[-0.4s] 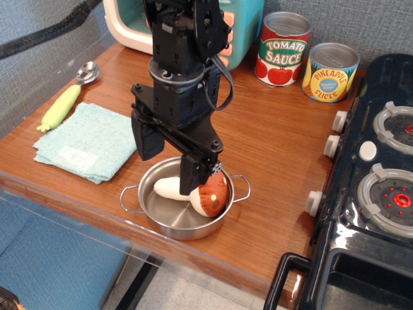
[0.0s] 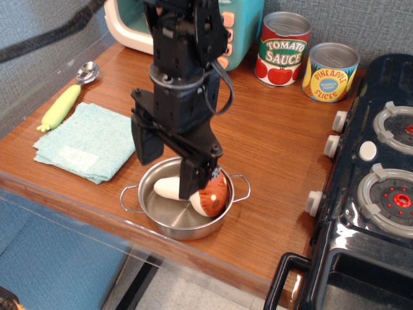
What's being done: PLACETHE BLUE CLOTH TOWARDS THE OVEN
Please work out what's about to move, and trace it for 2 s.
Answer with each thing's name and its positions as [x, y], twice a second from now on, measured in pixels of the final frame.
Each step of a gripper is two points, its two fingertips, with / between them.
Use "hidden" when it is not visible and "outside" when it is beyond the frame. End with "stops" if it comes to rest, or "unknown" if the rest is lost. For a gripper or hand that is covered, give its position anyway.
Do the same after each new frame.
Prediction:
light blue cloth: [92, 142] [92, 142] [92, 142] [114, 114] [136, 90]
black robot gripper: [148, 162]/[188, 198] [66, 137]/[101, 159] [41, 136]/[74, 156] [76, 110]/[107, 126] [106, 88]/[136, 102]

